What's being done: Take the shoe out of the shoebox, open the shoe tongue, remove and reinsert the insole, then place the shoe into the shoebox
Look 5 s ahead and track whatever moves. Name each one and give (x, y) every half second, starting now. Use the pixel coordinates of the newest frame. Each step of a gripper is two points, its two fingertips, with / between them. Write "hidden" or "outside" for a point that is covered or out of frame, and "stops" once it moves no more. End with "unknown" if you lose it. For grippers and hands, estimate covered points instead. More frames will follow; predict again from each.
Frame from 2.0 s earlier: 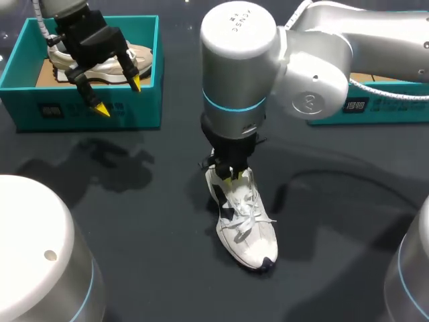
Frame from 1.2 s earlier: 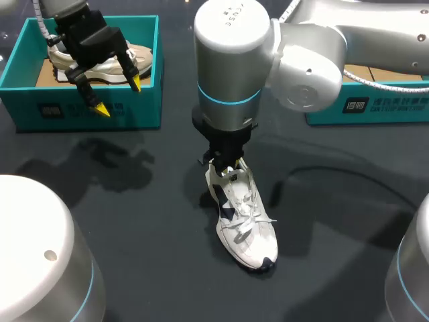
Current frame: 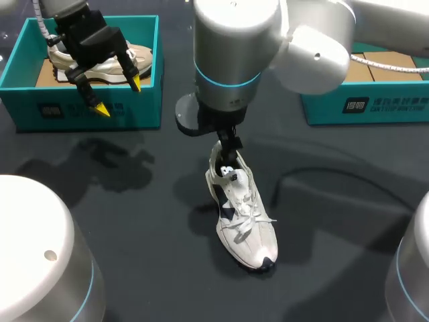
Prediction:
white sneaker with navy accents: (241, 210) (241, 210) (241, 210) (241, 210) (241, 210) (241, 209) (243, 209) (263, 184) (278, 170) (309, 121) (339, 83)
robot's right gripper: (225, 159)/(213, 124) (228, 157)/(212, 125) (225, 159)/(208, 130) (227, 161)/(214, 135) (225, 164)/(216, 145) (222, 166)/(216, 153) (222, 162)/(220, 156) (246, 131)/(244, 125) (259, 116)/(257, 109) (306, 65)/(304, 58) (317, 47)/(315, 40)

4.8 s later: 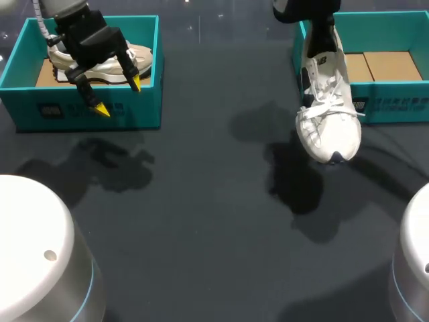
white sneaker with navy accents: (327, 94) (357, 66) (381, 51) (404, 36) (419, 25) (400, 31) (391, 28) (383, 23) (385, 31) (385, 39) (384, 48)
robot's right gripper: (318, 47)/(317, 40) (341, 21)/(339, 14) outside outside outside outside outside outside outside outside outside

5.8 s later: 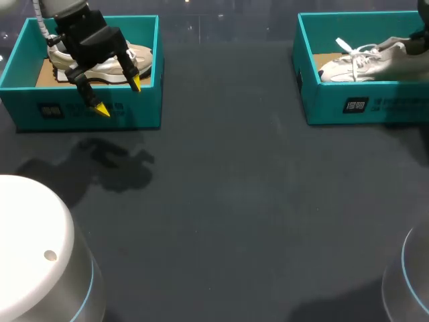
white sneaker with navy accents: (382, 64) (380, 71) (378, 77) (379, 80) (379, 83) stops
robot's left gripper: (135, 93)/(108, 116) (135, 93)/(108, 116) (135, 93)/(108, 116) (135, 93)/(108, 116) (135, 93)/(108, 116) (135, 93)/(108, 116) (135, 93)/(108, 116) (135, 93)/(108, 116) (135, 93)/(108, 116) (116, 70)/(83, 91) (108, 63)/(71, 74)
robot's right gripper: outside outside (425, 78)/outside (428, 77)/outside (423, 87)/outside (415, 85)/outside (407, 71)/outside (396, 58)/outside (388, 56)/(427, 51) stops

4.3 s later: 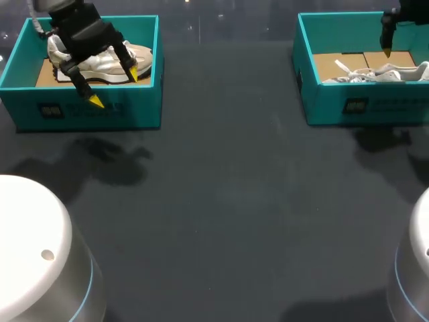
robot's left gripper: (131, 84)/(102, 107) (107, 62)/(70, 76) (94, 58)/(56, 64) (79, 42)/(45, 43) (57, 32)/(27, 24) (59, 27)/(31, 18) (67, 32)/(37, 29) (68, 39)/(37, 37) (69, 44)/(39, 42) (69, 51)/(41, 49) (66, 57)/(42, 56)

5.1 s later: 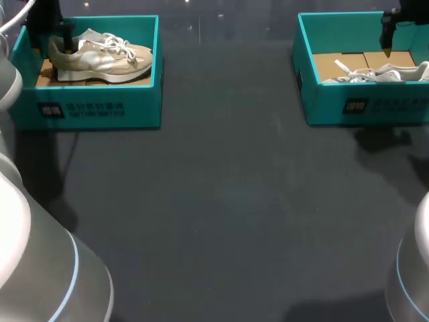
beige sneaker: (99, 58) (95, 46) (92, 34) (89, 17) (86, 5) (89, 2) (100, 5) (113, 22) (126, 48) (157, 87) (192, 119)
robot's left gripper: (66, 58)/(42, 57) (56, 59)/(50, 58) (51, 46)/(45, 46) (41, 21)/(36, 20) (35, 5)/(29, 4) (40, 4)/(34, 3) (42, 3)/(36, 2) (47, 13)/(41, 12) (60, 40)/(53, 39) (91, 85)/(84, 83) (124, 116)/(118, 114)

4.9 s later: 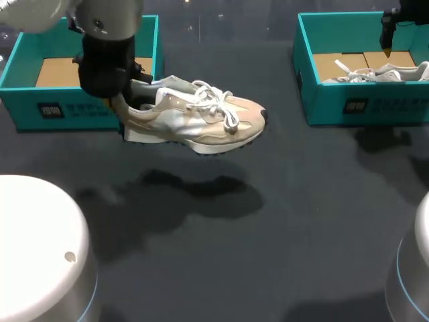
beige sneaker: (190, 117) (202, 128) (208, 140) (237, 175) (240, 185) (244, 195) (245, 201) stops
robot's left gripper: (119, 109)/(112, 108) (130, 118)/(123, 116) (136, 134)/(129, 133) (167, 165)/(161, 164) (173, 179)/(166, 178) (180, 186)/(173, 185) (181, 193)/(175, 191) (198, 196)/(169, 192) (198, 176)/(159, 185) (177, 160)/(142, 182) (172, 158)/(142, 184)

